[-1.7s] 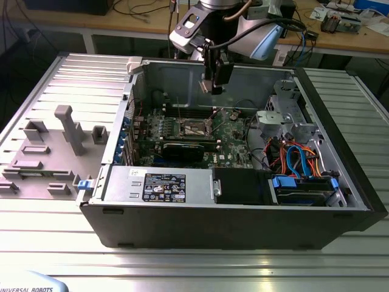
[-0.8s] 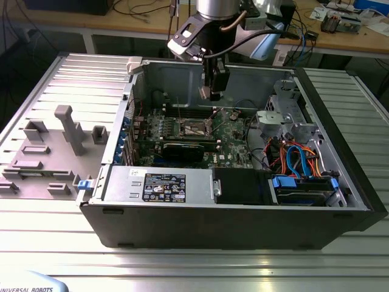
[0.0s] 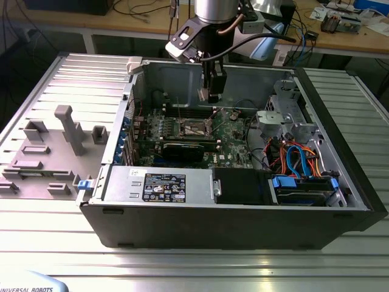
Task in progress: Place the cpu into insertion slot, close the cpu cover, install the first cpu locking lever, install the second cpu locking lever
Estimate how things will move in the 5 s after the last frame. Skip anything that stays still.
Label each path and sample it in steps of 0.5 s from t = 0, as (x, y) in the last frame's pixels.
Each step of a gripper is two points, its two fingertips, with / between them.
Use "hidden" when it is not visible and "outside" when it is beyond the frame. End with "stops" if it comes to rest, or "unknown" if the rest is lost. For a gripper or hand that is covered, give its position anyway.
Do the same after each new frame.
square silver CPU: (208, 95) (208, 95) (208, 96) (208, 96) (208, 97) (208, 97) (208, 97) (207, 98) (206, 101) (205, 104) (205, 106)
gripper: (212, 101)/(209, 89) (212, 101)/(209, 89) (212, 101)/(209, 89) (212, 103)/(209, 91) (212, 103)/(209, 91) (212, 103)/(209, 91) (212, 103)/(209, 91) (210, 104)/(208, 92) (207, 108)/(206, 96) (207, 111)/(205, 99) (206, 114)/(205, 102)

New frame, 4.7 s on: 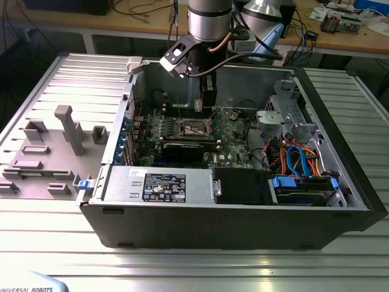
square silver CPU: (205, 106) (205, 107) (205, 108) (204, 108) (204, 109) (203, 112) (201, 114) (199, 117) (197, 119) (196, 121) (196, 123)
gripper: (207, 113)/(205, 101) (206, 114)/(205, 102) (206, 114)/(205, 102) (206, 114)/(205, 102) (206, 116)/(205, 103) (206, 119)/(204, 107) (203, 121)/(201, 109) (201, 122)/(200, 110) (197, 125)/(196, 113) (196, 127)/(195, 116) (196, 130)/(195, 118)

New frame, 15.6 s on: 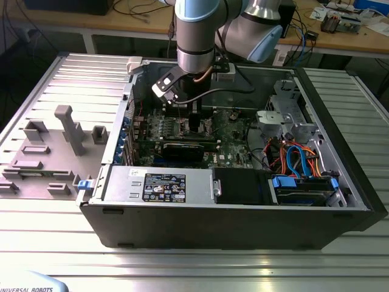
gripper: (194, 131)/(193, 118) (194, 129)/(194, 115) (194, 127)/(194, 114) (194, 125)/(194, 118) (194, 122)/(194, 121) stops

